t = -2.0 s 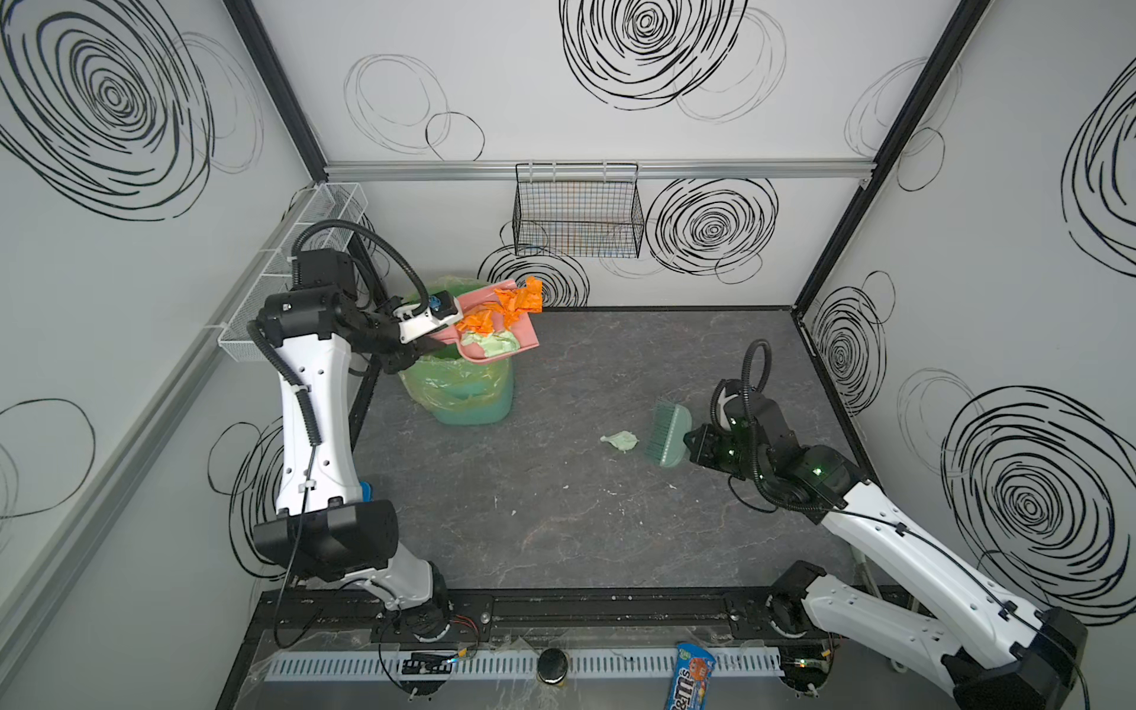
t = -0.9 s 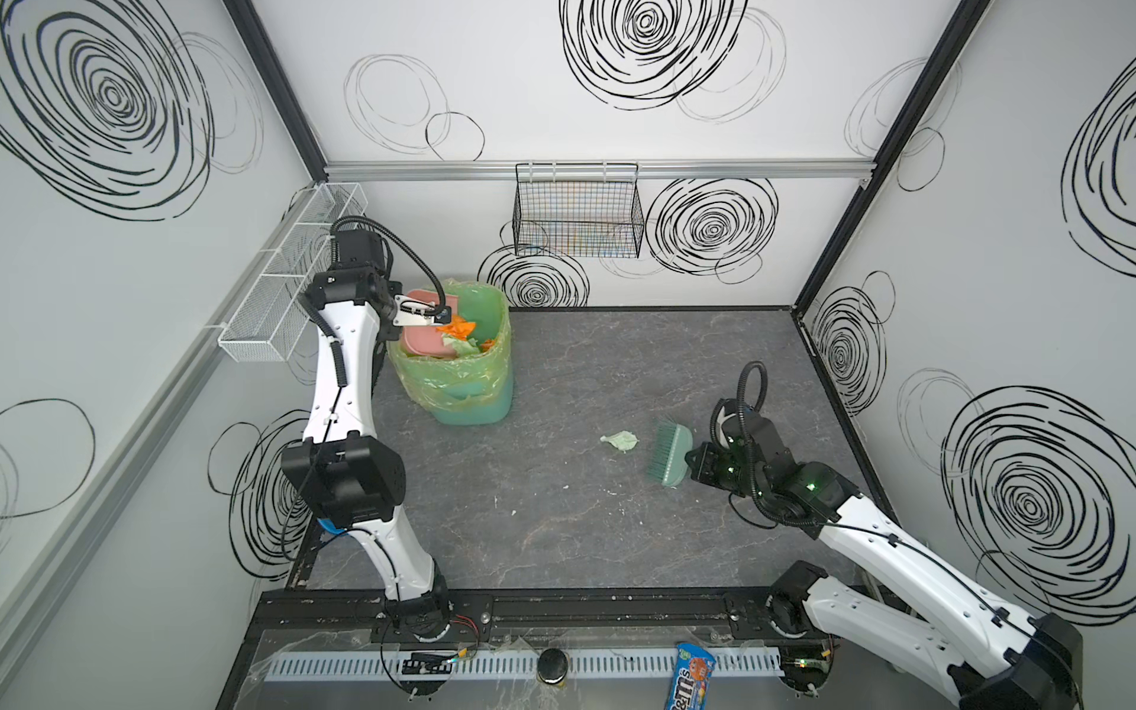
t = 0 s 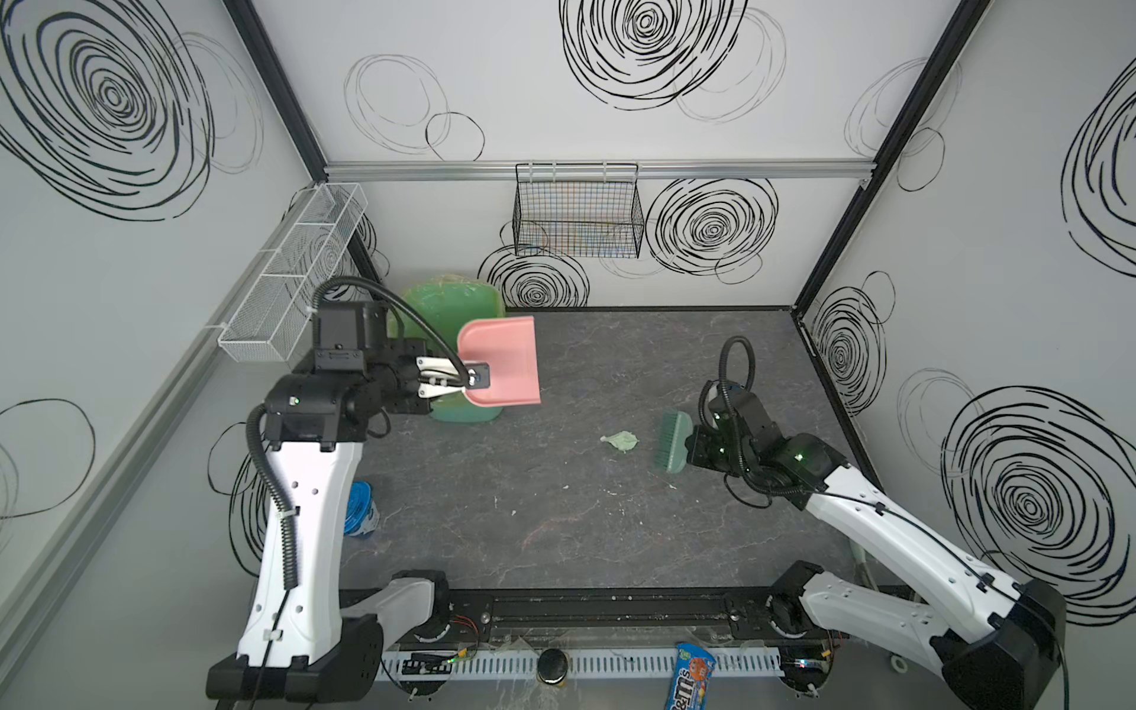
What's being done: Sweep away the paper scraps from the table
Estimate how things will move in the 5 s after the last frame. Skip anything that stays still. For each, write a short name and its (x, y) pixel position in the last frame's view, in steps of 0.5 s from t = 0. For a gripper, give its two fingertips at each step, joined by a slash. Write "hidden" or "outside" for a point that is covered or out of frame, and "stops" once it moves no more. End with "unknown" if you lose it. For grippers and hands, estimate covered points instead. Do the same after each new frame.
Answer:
pink dustpan: (495, 362) (545, 453) (554, 457) (561, 462) (564, 463) (564, 463) (565, 463) (565, 452) (561, 397) (492, 331) (417, 298)
green hand brush: (680, 442) (667, 412) (641, 410) (622, 417) (605, 435) (624, 412) (614, 426) (603, 442) (645, 426) (663, 425) (662, 430)
light green paper scrap: (619, 440) (619, 440) (614, 441) (608, 442) (598, 446) (596, 446) (590, 452) (562, 466) (556, 417) (488, 354) (421, 321)
robot's left gripper: (442, 357)/(443, 373) (501, 453)/(502, 465) (516, 463)/(518, 475) (521, 461)/(524, 473) (523, 465)/(526, 477) (525, 466)/(528, 477) (526, 466)/(529, 477) (527, 466)/(530, 478) (533, 434)/(537, 446) (434, 332)/(440, 345) (369, 298)/(372, 312)
robot's right gripper: (687, 443)/(690, 444) (675, 412)/(679, 411) (657, 414)/(660, 413) (632, 433)/(635, 431) (615, 433)/(619, 432) (633, 418)/(636, 417) (619, 440)/(622, 438) (609, 437)/(612, 436) (660, 420)/(663, 420) (677, 433)/(680, 432) (673, 436)/(676, 436)

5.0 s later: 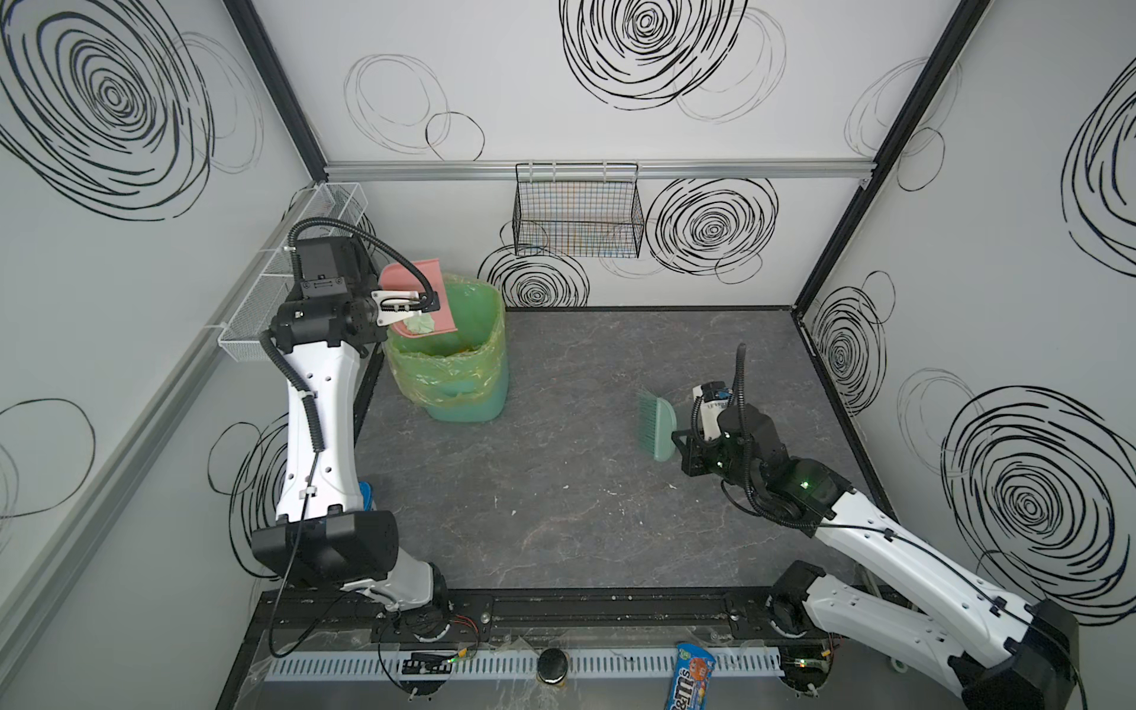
pink dustpan: (417, 298) (419, 291) (461, 233) (555, 392) (589, 430) (597, 422) stops
green hand brush: (662, 430) (660, 437) (667, 419) (700, 389) (699, 393) (695, 400) stops
light green paper scrap: (419, 321) (454, 316) hidden hidden hidden hidden hidden hidden hidden hidden hidden
robot's left gripper: (370, 299)/(373, 313) (374, 287)/(373, 301) (404, 243)/(409, 259) (523, 424)/(525, 435) (551, 429)/(553, 439) (562, 419)/(565, 432) (564, 417)/(572, 453) (480, 369)/(512, 403) (459, 431)/(499, 448) (445, 407)/(487, 412) (454, 403)/(497, 410)
robot's right gripper: (673, 436)/(676, 436) (673, 443)/(676, 443) (679, 427)/(682, 427) (721, 390)/(722, 392) (711, 396)/(712, 398) (711, 405)/(717, 413) (702, 405)/(729, 428) (723, 383)/(761, 399) (752, 404)/(797, 421) (765, 415)/(812, 431) (759, 398)/(805, 413)

